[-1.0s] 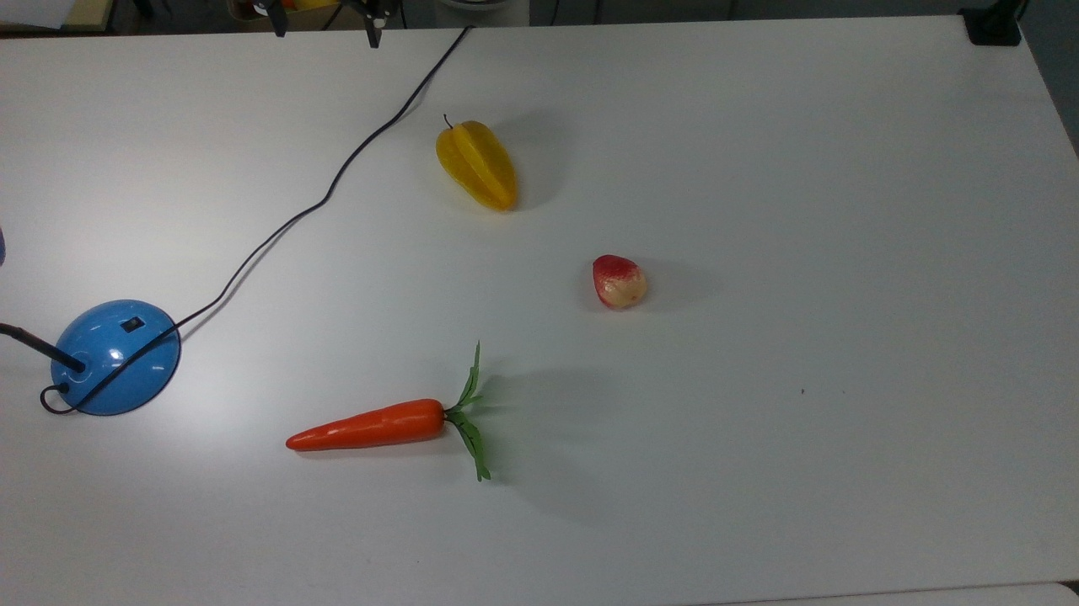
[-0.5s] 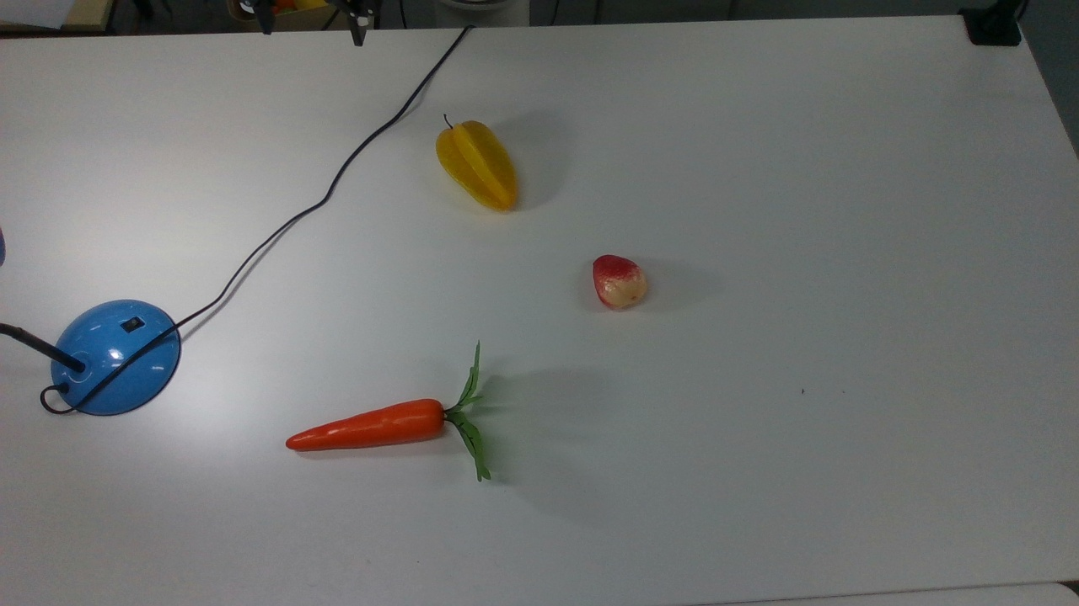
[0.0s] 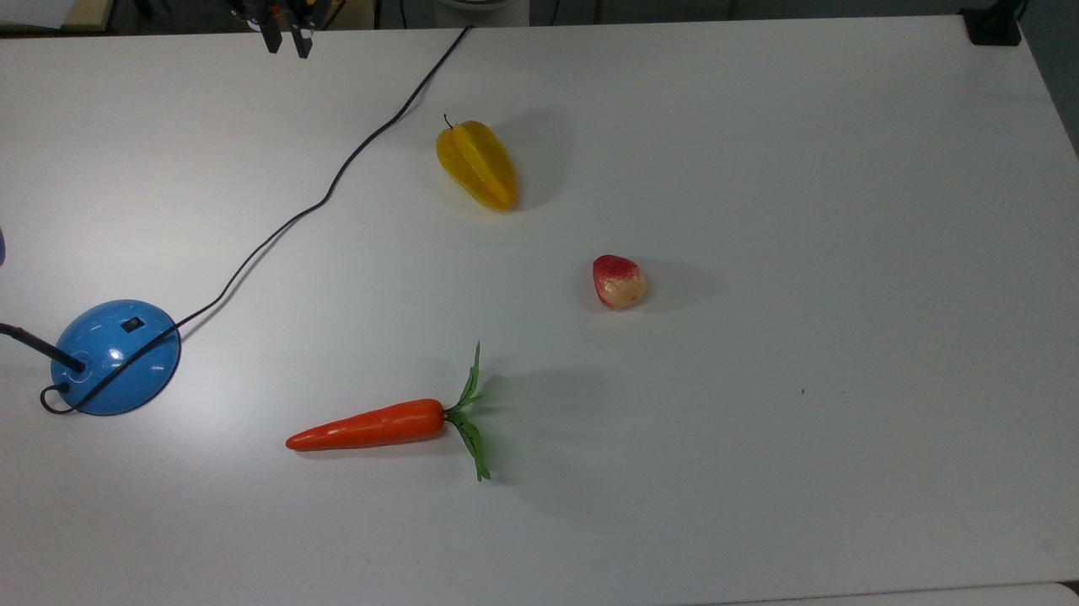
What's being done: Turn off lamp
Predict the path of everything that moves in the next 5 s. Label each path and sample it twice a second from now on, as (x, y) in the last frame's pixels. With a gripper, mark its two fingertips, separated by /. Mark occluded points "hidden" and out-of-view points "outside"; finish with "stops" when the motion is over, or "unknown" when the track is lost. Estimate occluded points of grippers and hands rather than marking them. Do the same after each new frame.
gripper: (275, 48)/(300, 52) (201, 107)/(206, 109) (148, 172)/(149, 173) (112, 233)/(112, 233) (99, 279)/(99, 279) (103, 301)/(104, 301) (117, 311)/(118, 311) (131, 317)/(131, 317) stops

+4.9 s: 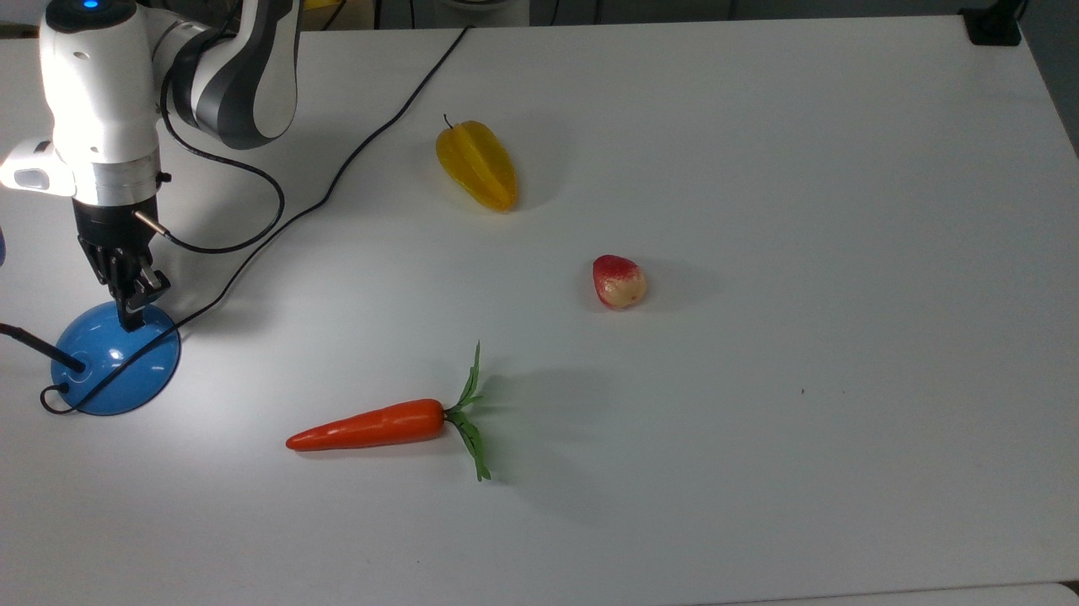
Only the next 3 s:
gripper: (132, 321)/(132, 322) (133, 321)/(134, 322) (143, 307)/(143, 307) (166, 253)/(166, 254) (275, 161)/(275, 162) (338, 91)/(372, 96) (314, 49)/(398, 58)

